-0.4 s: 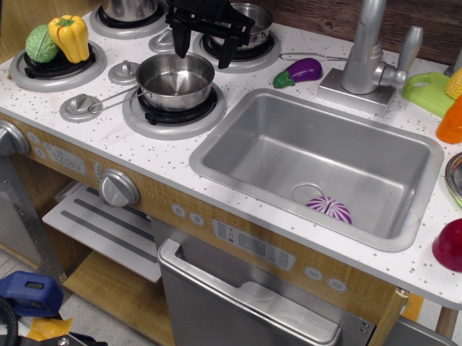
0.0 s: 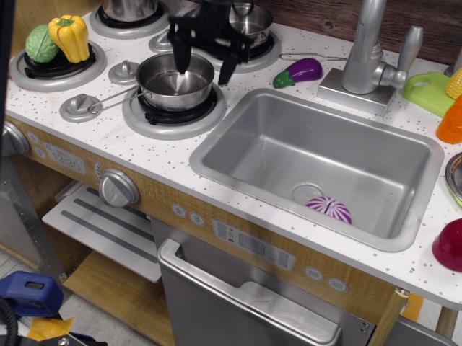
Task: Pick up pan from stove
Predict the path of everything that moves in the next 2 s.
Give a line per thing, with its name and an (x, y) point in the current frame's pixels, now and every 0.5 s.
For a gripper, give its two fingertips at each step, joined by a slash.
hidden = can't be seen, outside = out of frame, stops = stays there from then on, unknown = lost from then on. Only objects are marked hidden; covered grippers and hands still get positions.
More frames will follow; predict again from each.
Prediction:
small silver pan with wire handle: (174, 82) (174, 82) (168, 80) (169, 54) (166, 32)
black gripper: (181, 74)/(222, 84) (185, 87)/(218, 94) (198, 86)/(207, 91) (202, 63)/(210, 71) (203, 45)/(211, 52)

